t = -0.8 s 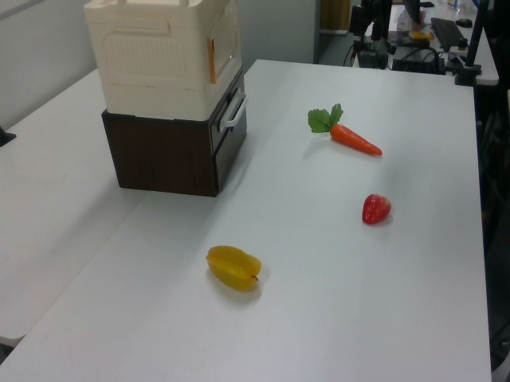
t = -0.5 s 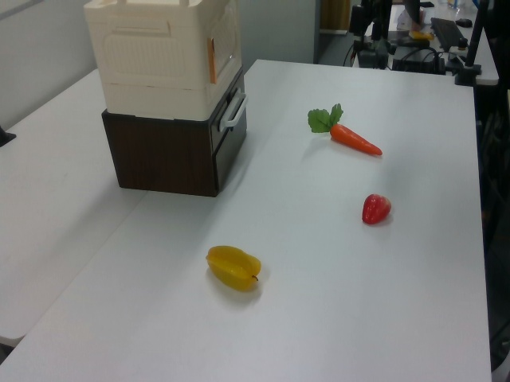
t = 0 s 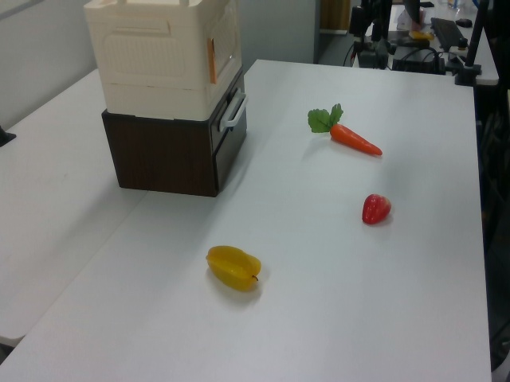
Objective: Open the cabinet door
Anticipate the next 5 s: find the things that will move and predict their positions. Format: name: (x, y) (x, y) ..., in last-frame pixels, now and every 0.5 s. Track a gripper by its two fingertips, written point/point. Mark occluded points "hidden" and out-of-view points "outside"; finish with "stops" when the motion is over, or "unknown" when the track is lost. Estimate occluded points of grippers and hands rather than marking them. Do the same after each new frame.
gripper: (376, 43)/(360, 53) (369, 47)/(356, 55) (329, 39)/(317, 43) (282, 46)/(271, 53) (247, 53)/(234, 60) (230, 58)/(223, 63) (222, 61)/(214, 66) (215, 61)/(210, 65) (213, 61)/(211, 63) (216, 61)/(213, 63) (233, 62)/(231, 63)

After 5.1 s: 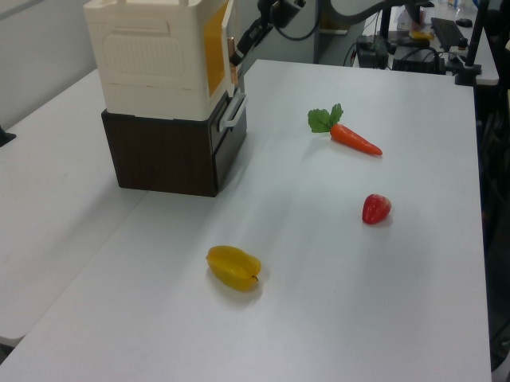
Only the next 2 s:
cream cabinet door with orange handle: (232, 45) (264, 35) (275, 29) (283, 23) (282, 20)
gripper: (237, 62)/(235, 63) (300, 54)/(298, 55) (355, 46)/(342, 53) (372, 36)/(356, 45) (372, 37)/(356, 46)

